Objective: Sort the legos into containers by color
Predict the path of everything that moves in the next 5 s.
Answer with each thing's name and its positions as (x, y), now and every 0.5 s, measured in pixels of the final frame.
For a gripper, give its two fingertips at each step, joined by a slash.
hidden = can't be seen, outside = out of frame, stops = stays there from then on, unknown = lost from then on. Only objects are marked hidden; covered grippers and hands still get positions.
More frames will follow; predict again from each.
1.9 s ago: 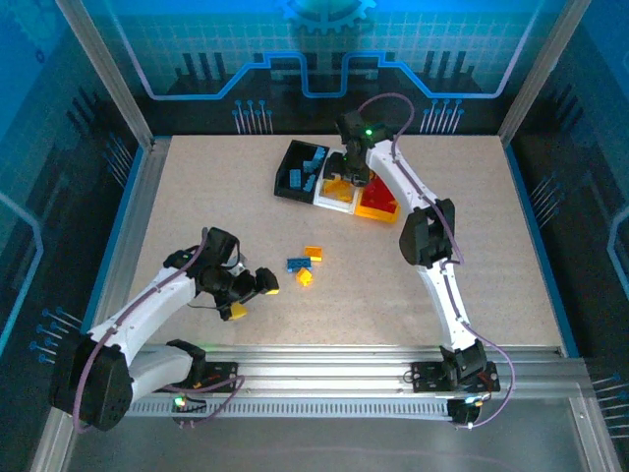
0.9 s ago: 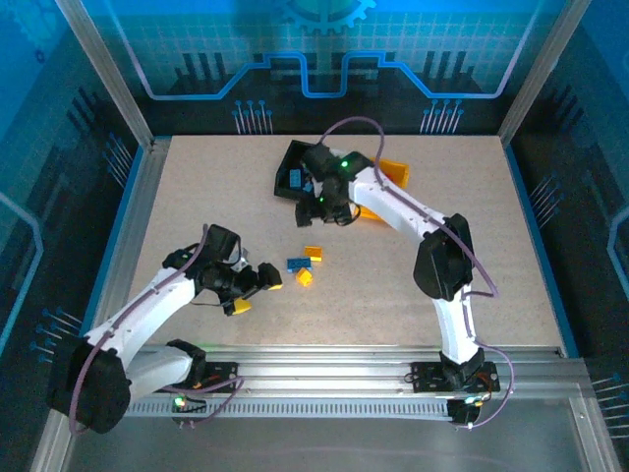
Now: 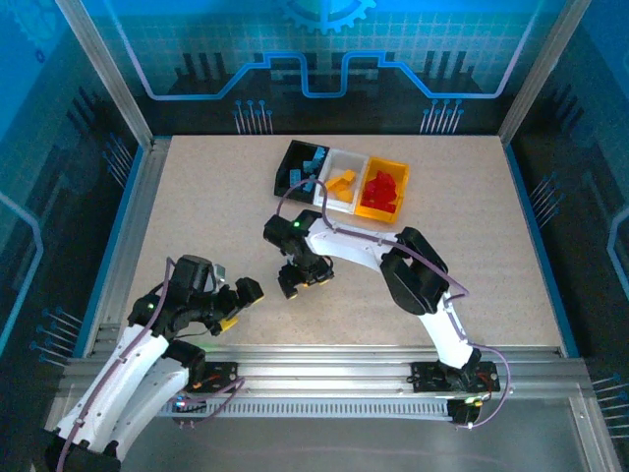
small yellow lego brick: (304, 277) (304, 277) (305, 278) (309, 280) (330, 272) (337, 241) (339, 204) (343, 173) (348, 172) stops
robot's left gripper: (237, 317)/(262, 296) (238, 318)/(262, 297) (238, 318)/(262, 297) (237, 321)/(261, 299) (239, 323)/(262, 300) (243, 321)/(265, 296) (235, 320)/(258, 291) (239, 309)/(265, 282) (244, 285)/(271, 265) (238, 297)/(265, 280) (234, 306)/(262, 288)
robot's right gripper: (295, 295)/(319, 283) (294, 290)/(317, 280) (295, 281)/(315, 273) (300, 279)/(310, 275) (323, 279)/(333, 276) (337, 197)/(347, 200) (329, 163)/(337, 168) (331, 155)/(347, 165) (298, 230)/(326, 231) (299, 248)/(327, 249) (305, 248)/(328, 249)

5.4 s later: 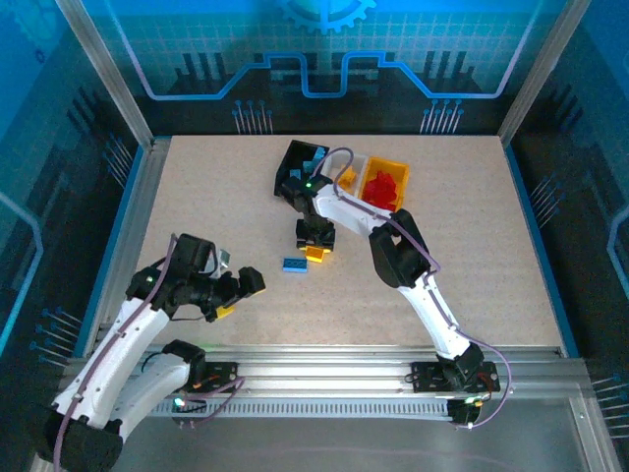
yellow lego brick: (314, 254) (323, 228) (331, 202) (337, 181) stops
long blue lego brick: (295, 265) (295, 265) (295, 265) (295, 265) (295, 265) (295, 265) (295, 265) (295, 264) (297, 242) (297, 156) (303, 156)
robot's left gripper: (235, 307)/(263, 289) (237, 305)/(266, 288) (242, 302)/(269, 280) (239, 305)/(269, 283) (254, 283)/(289, 272) (275, 262)/(309, 262) (277, 263)/(307, 266) (283, 264)/(307, 266) (291, 260)/(312, 259) (289, 149)/(304, 135) (297, 163)/(308, 146)
robot's right gripper: (309, 249)/(324, 250) (307, 227)/(322, 231) (334, 162)/(348, 171) (333, 165)/(352, 177) (354, 215)/(376, 224) (367, 245)/(391, 254) (370, 257)/(394, 266) (374, 267)/(398, 276) (374, 266)/(398, 276) (374, 271)/(399, 281) (378, 283)/(404, 295)

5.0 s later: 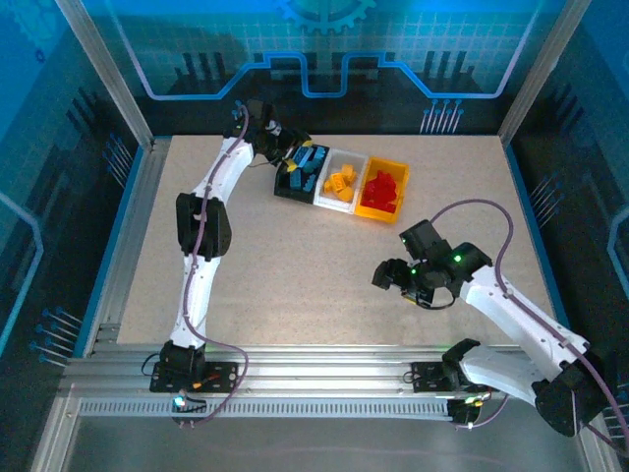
long blue lego brick: (303, 156) (300, 173) (309, 173) stops
robot's left gripper: (297, 163)/(309, 146) (298, 162)/(311, 140) (295, 167)/(310, 144) (284, 166)/(303, 143) (254, 196)/(280, 176) (218, 227)/(249, 212) (200, 223)/(233, 214) (203, 220)/(237, 214) (198, 221)/(234, 215) (203, 226)/(237, 223) (206, 219)/(239, 218)
robot's right gripper: (379, 284)/(404, 296) (384, 290)/(410, 304) (378, 288)/(406, 301) (374, 284)/(404, 295) (370, 261)/(404, 270) (367, 226)/(401, 222) (381, 204)/(418, 195) (422, 197)/(459, 197) (411, 216)/(444, 214) stops

